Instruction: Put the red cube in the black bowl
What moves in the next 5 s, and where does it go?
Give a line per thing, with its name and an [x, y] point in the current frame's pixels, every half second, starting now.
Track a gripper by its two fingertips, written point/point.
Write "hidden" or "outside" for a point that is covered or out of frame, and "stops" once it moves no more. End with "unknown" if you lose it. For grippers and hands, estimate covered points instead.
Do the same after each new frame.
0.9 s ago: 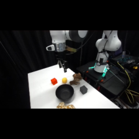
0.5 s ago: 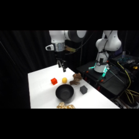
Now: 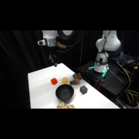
red cube: [54, 81] [54, 81] [54, 81] [54, 81] [54, 81] [54, 81] [54, 81] [53, 81] [51, 76] [52, 72] [58, 78]
gripper: [52, 63]/[56, 66] [50, 66]/[54, 70] [52, 71]/[55, 75] [51, 75]/[54, 79] [51, 76]/[54, 79] [53, 77]/[55, 81] [53, 79]/[56, 83] [53, 81]/[55, 83] [52, 76]/[53, 78] [53, 71]/[54, 73] [58, 77]/[60, 81]

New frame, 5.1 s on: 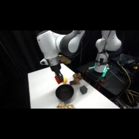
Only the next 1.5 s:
red cube: [59, 79] [62, 85] [64, 90] [66, 92]
gripper: [59, 78]/[61, 81] [62, 83]/[64, 87] [64, 88]/[67, 92] [62, 85]/[67, 91]

